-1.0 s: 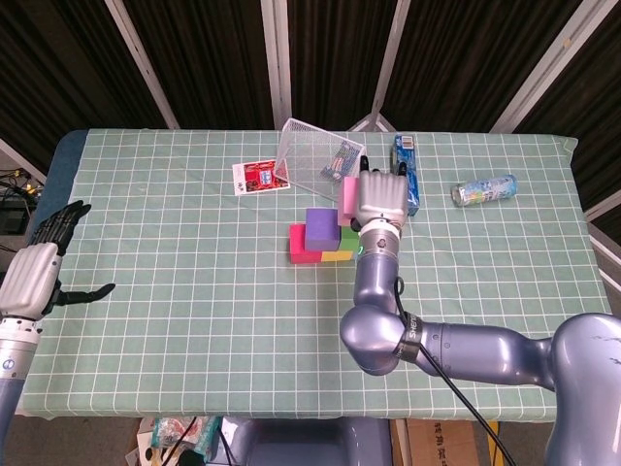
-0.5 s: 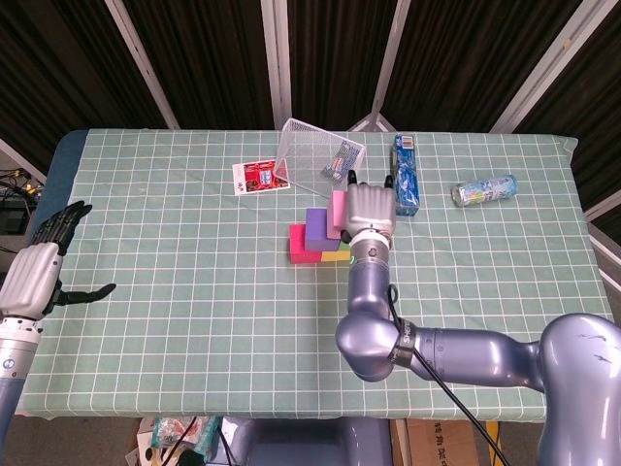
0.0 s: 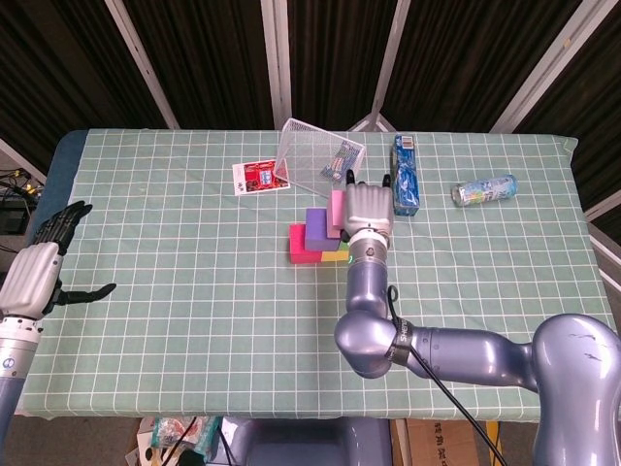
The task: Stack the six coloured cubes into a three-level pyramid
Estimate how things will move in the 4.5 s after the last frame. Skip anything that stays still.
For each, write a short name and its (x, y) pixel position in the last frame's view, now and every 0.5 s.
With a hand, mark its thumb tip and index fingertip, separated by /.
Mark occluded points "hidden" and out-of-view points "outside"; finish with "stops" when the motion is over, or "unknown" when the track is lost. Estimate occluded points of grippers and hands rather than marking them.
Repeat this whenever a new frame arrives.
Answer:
left robot hand: (115, 285)/(92, 207) (116, 285)/(92, 207) (115, 284)/(90, 206) (114, 284)/(90, 206) (113, 284)/(88, 205) (111, 282)/(85, 204) (107, 282)/(81, 204) (104, 283)/(77, 207) (88, 289)/(57, 217) (53, 300)/(16, 233)
right robot hand: (347, 230)/(349, 171) (350, 229)/(352, 171) (351, 232)/(353, 173) (350, 233)/(351, 174) (348, 235)/(349, 176) (349, 239)/(348, 177) (395, 240)/(400, 172) (484, 256)/(504, 191) (529, 295)/(556, 235) (535, 317)/(560, 261)

